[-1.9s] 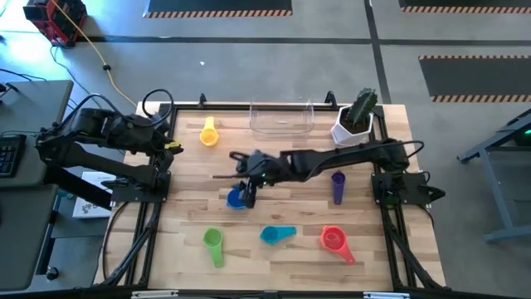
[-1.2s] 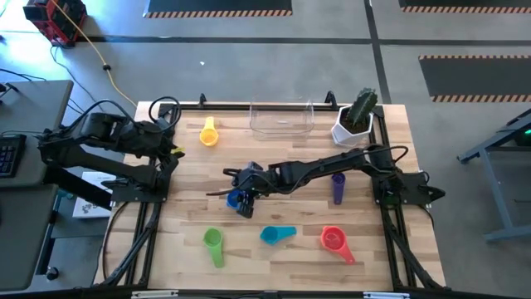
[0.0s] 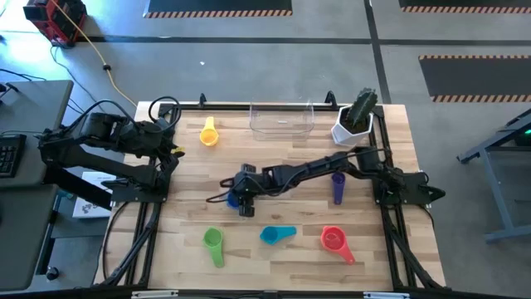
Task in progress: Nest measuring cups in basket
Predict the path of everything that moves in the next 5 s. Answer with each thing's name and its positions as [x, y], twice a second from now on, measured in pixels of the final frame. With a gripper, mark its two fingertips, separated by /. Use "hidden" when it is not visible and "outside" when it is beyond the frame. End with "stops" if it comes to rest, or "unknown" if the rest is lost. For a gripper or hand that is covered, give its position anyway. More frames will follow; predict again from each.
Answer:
dark blue measuring cup: [243, 199] [243, 199] [244, 199] [244, 199] [251, 199] [280, 210] [309, 221] [328, 233] [332, 239] stops
robot's right gripper: [234, 199]/[234, 190] [234, 194]/[235, 186] [238, 194]/[238, 189] [239, 192]/[239, 192] [248, 189]/[248, 189] [288, 192]/[288, 192] [319, 207]/[319, 207] [332, 232]/[332, 232] [343, 234]/[343, 234] [344, 233]/[344, 233] [339, 233]/[343, 232]

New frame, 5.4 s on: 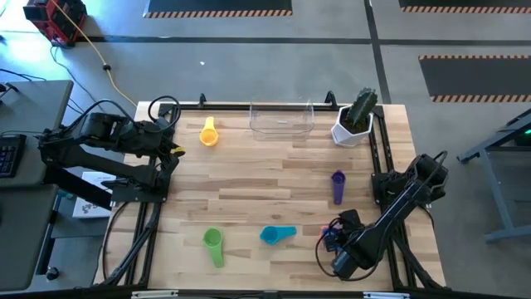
robot's left gripper: [182, 149]/[185, 152] [182, 149]/[185, 152] [183, 149]/[185, 153] [180, 137]/[184, 142] [183, 127]/[189, 131] [187, 127]/[194, 129] [193, 128]/[200, 130] [196, 128]/[202, 130] [196, 131]/[202, 133] [198, 135]/[204, 136] [202, 137]/[204, 137]
robot's right gripper: [345, 232]/[351, 231] [356, 242]/[362, 240] [352, 226]/[359, 225] [339, 203]/[346, 202] [332, 174]/[338, 173] [335, 149]/[341, 146] [336, 140]/[342, 137] stops

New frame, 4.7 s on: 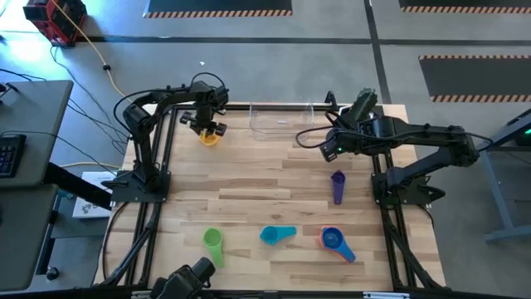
yellow measuring cup: [209, 134] [211, 136] [214, 144] [230, 158] [247, 173] [255, 180] [257, 184] [255, 188] [255, 191] stops
robot's left gripper: [200, 136]/[205, 137] [204, 139]/[204, 139] [205, 146]/[205, 146] [213, 162]/[214, 162] [237, 175]/[237, 175] [260, 172]/[260, 172] [253, 180]/[253, 180] [249, 184]/[249, 185] [249, 185]/[249, 186] [249, 186]/[249, 189] [242, 177]/[243, 181]
robot's right gripper: [333, 139]/[339, 136] [333, 138]/[339, 135] [331, 137]/[337, 134] [328, 139]/[334, 137] [327, 143]/[333, 142] [321, 145]/[327, 143] [314, 153]/[320, 151] [314, 153]/[320, 151] [314, 153]/[320, 151] [314, 153]/[320, 151] [305, 154]/[311, 152]

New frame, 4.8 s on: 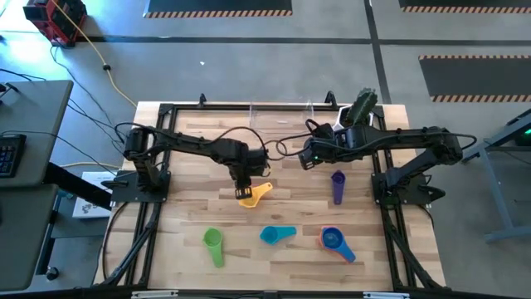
yellow measuring cup: [253, 195] [253, 195] [253, 195] [253, 195] [253, 195] [253, 195] [253, 195] [253, 195] [255, 194] [259, 192] [264, 186]
robot's left gripper: [246, 182]/[246, 185] [229, 173]/[230, 176] [215, 164]/[216, 168] [204, 157]/[205, 161] [199, 152]/[201, 155] stops
robot's right gripper: [313, 153]/[318, 151] [288, 154]/[294, 150] [266, 147]/[271, 140] [249, 145]/[252, 136] [236, 173]/[238, 163] [241, 197]/[240, 188] [248, 208]/[246, 199] [254, 210]/[251, 200] [256, 208]/[253, 199] [255, 205]/[255, 204] [258, 197]/[258, 197]

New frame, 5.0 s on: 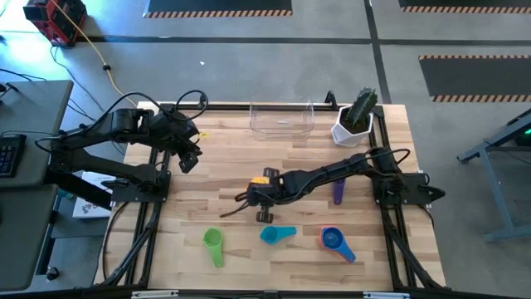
yellow measuring cup: [264, 186] [288, 201] [318, 225] [334, 237] [337, 239] stops
robot's left gripper: [200, 149]/[201, 153] [199, 150]/[201, 153] [199, 150]/[201, 153] [199, 150]/[201, 153] [199, 150]/[201, 153] [199, 150]/[201, 153] [199, 150]/[201, 153] [199, 153]/[201, 157] [198, 161]/[200, 166] [192, 178]/[195, 183] [188, 187]/[192, 191]
robot's right gripper: [258, 197]/[258, 197] [278, 210]/[278, 210] [305, 230]/[305, 230] [324, 243]/[324, 243] [327, 242]/[327, 242] [326, 243]/[328, 242] [326, 242]/[330, 240] [320, 236]/[326, 233] [311, 230]/[317, 227] [306, 221]/[311, 217] [301, 213]/[305, 207]

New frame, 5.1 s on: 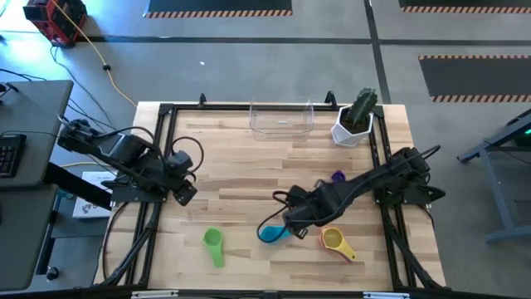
green measuring cup: [214, 245] [214, 245] [214, 245] [214, 245] [214, 245] [214, 245] [214, 245] [213, 245] [218, 241] [230, 225] [249, 200]
robot's left gripper: [188, 190]/[192, 193] [192, 204]/[196, 207] [199, 218]/[204, 222] [202, 225]/[207, 228] [206, 229]/[211, 232] [205, 231]/[209, 235] [205, 230]/[209, 233] [203, 231]/[206, 233] [210, 228]/[210, 228] [225, 214]/[225, 214] [246, 189]/[246, 189]
robot's right gripper: [301, 212]/[304, 206] [300, 211]/[303, 205] [300, 213]/[303, 206] [300, 213]/[303, 206] [300, 213]/[303, 207] [299, 213]/[302, 207] [299, 213]/[301, 207] [299, 213]/[302, 207] [299, 211]/[301, 205] [298, 202]/[300, 196] [310, 182]/[313, 176]

